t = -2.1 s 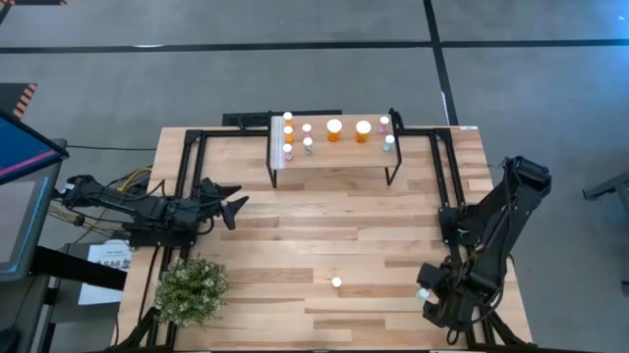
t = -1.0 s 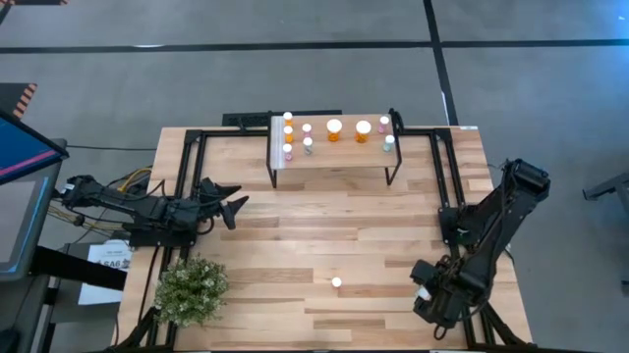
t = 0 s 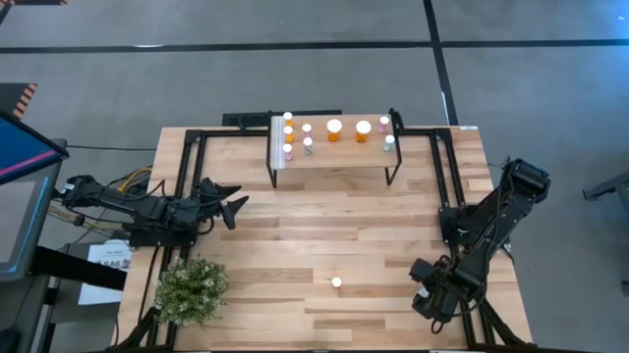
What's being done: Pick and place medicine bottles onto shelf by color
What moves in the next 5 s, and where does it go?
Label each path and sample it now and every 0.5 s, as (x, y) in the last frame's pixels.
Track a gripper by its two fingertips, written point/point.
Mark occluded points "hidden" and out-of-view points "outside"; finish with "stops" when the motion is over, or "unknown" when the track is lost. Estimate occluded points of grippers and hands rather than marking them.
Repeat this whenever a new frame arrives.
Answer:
robot's right gripper: (418, 301)/(431, 280) (417, 303)/(430, 282) (418, 302)/(429, 284) (420, 299)/(428, 285) (421, 296)/(427, 287) (420, 294)/(424, 287) (409, 277)/(412, 270) (388, 246)/(392, 240) (381, 214)/(385, 206) (371, 177)/(374, 169) (363, 159)/(366, 151)

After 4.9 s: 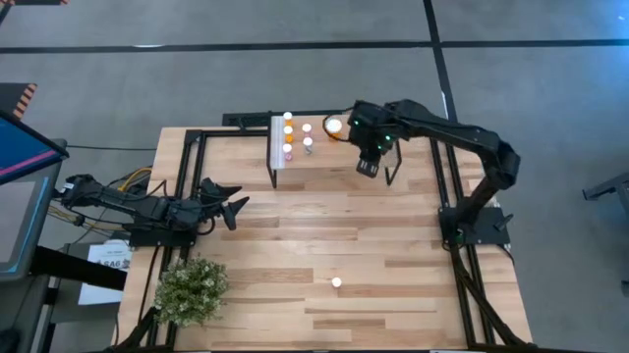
robot's right gripper: (364, 160)/(367, 153) (362, 156)/(365, 149) (361, 155)/(364, 148) (363, 155)/(366, 147) (363, 155)/(366, 146) (363, 157)/(367, 145) (367, 153)/(373, 140) (368, 157)/(374, 142) (383, 191)/(384, 174) (398, 213)/(397, 195) (392, 206)/(395, 190)

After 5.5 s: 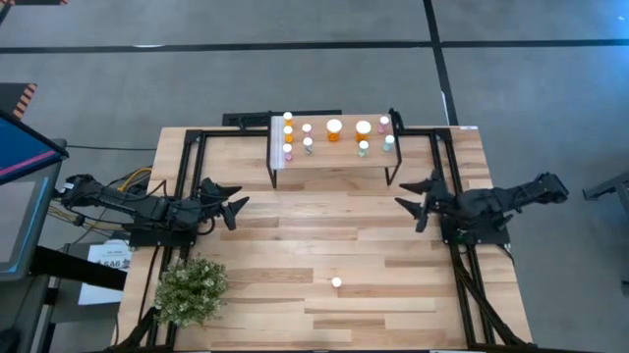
small orange bottle with white cap: (336, 283) (336, 283) (336, 283) (336, 283) (336, 283) (336, 283) (336, 283) (336, 283) (336, 283) (336, 283) (338, 267)
robot's left gripper: (242, 188)/(249, 198) (242, 189)/(249, 198) (242, 189)/(249, 197) (235, 179)/(243, 184) (242, 179)/(247, 187) (277, 190)/(282, 203) (323, 246)/(322, 261) (331, 267)/(330, 284) (337, 272)/(335, 292) (338, 274)/(337, 292) (339, 274)/(339, 282)
robot's right gripper: (395, 198)/(399, 185) (395, 200)/(400, 189) (394, 216)/(393, 200) (394, 217)/(392, 202) (390, 211)/(389, 196) stops

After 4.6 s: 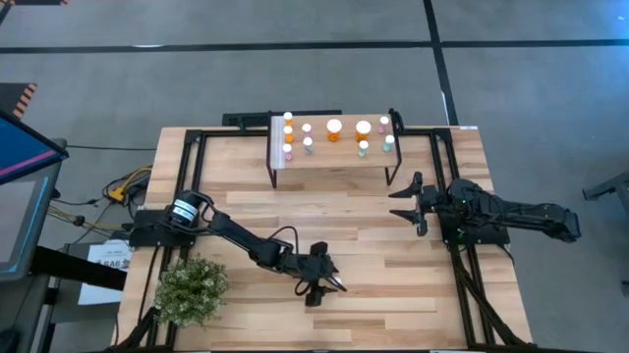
small orange bottle with white cap: (336, 283) (339, 263) (341, 225) (338, 169) (335, 148) stops
robot's left gripper: (338, 273)/(337, 290) (340, 272)/(340, 279) (343, 221)/(344, 227) (338, 159)/(342, 164) (335, 147)/(339, 151) (335, 146)/(340, 151) (337, 147)/(341, 152) (336, 148)/(341, 153) (335, 147)/(343, 155) (335, 146)/(345, 155) (333, 141)/(343, 151)

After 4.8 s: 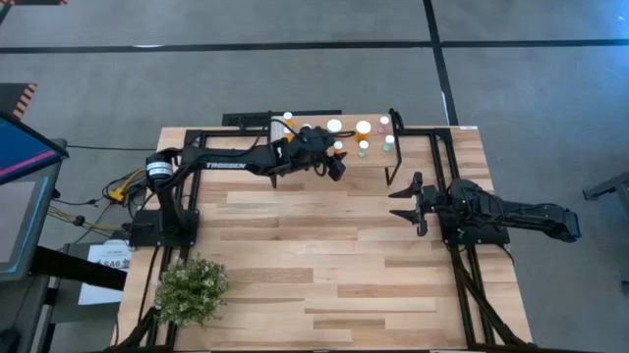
robot's left gripper: (336, 142)/(345, 152) (326, 137)/(336, 148) (320, 132)/(326, 146) (318, 136)/(321, 150) (319, 132)/(323, 146) (319, 134)/(323, 147) (318, 137)/(321, 147) (317, 141)/(319, 146) (315, 145)/(317, 151) (315, 144)/(318, 152) (320, 144)/(322, 148)

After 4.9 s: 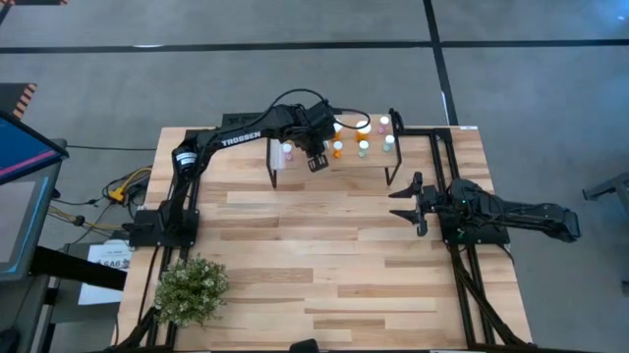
gray bottle with white cap: hidden (330, 134) (327, 160) (323, 187) (315, 209) (305, 228) (311, 229) stops
robot's left gripper: (318, 146)/(319, 149) (327, 136)/(329, 140) (337, 144)/(339, 150) (334, 171)/(335, 176) (292, 211)/(293, 216) (296, 227)/(298, 234) (297, 225)/(300, 236) (305, 213)/(308, 226) (319, 195)/(324, 208) (317, 181)/(322, 193) (318, 178)/(323, 191)
robot's right gripper: (389, 212)/(388, 197) (389, 212)/(388, 197) (389, 212)/(388, 197) (389, 212)/(388, 197) (389, 212)/(388, 197) (389, 212)/(388, 197) (389, 212)/(388, 197) (389, 212)/(388, 197) (389, 211)/(388, 196) (389, 211)/(388, 196) (396, 194)/(395, 180)

